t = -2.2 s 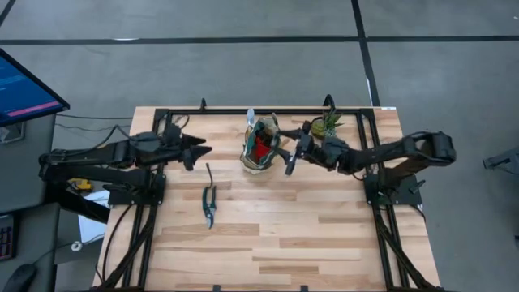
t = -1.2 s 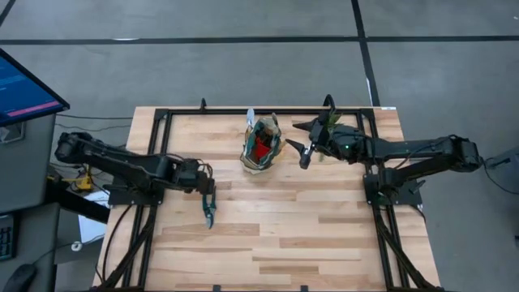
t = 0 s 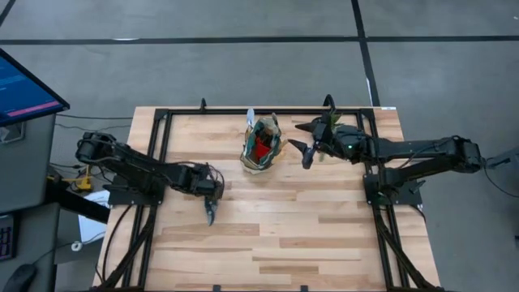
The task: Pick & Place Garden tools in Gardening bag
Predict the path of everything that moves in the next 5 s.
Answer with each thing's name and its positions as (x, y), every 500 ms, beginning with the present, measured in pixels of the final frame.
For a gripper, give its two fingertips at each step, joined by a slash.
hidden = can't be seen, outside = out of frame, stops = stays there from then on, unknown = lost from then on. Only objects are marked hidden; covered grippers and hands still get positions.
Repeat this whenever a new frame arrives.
teal pruning shears: (211, 204) (229, 166) (237, 158) (242, 154) (242, 155) (242, 155) stops
robot's left gripper: (207, 190)/(208, 190) (222, 152)/(223, 152) (229, 132)/(230, 132) (239, 133)/(240, 134) (235, 136)/(236, 137) (236, 140)/(237, 141) (240, 143)/(241, 145) (247, 144)/(248, 145) (249, 149)/(250, 150) (245, 142)/(251, 152) (195, 104)/(207, 114)
robot's right gripper: (288, 139)/(295, 126) (301, 129)/(308, 117) (299, 131)/(306, 119) (299, 131)/(306, 119) (299, 132)/(306, 120) (299, 133)/(306, 121) (299, 134)/(306, 122) (299, 134)/(306, 122) (299, 134)/(306, 122) (299, 134)/(306, 122) (311, 117)/(316, 104)

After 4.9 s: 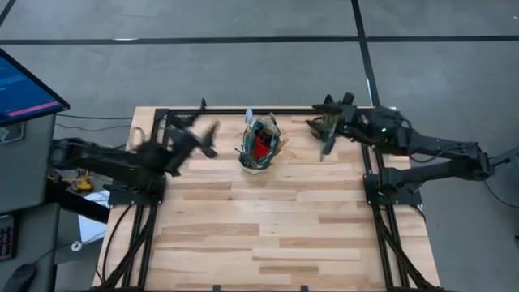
robot's left gripper: (211, 112)/(225, 124) (172, 103)/(172, 103) (177, 120)/(177, 120) (184, 137)/(184, 137) (194, 147)/(194, 147) (202, 160)/(202, 160) stops
robot's right gripper: (306, 120)/(312, 107) (331, 102)/(332, 101) (332, 118)/(332, 118) (343, 131)/(343, 131) (337, 141)/(337, 141) (335, 144)/(335, 144) (328, 154)/(328, 154) (334, 170)/(334, 170) (334, 153)/(334, 153) (327, 159)/(327, 159) (326, 161)/(326, 161)

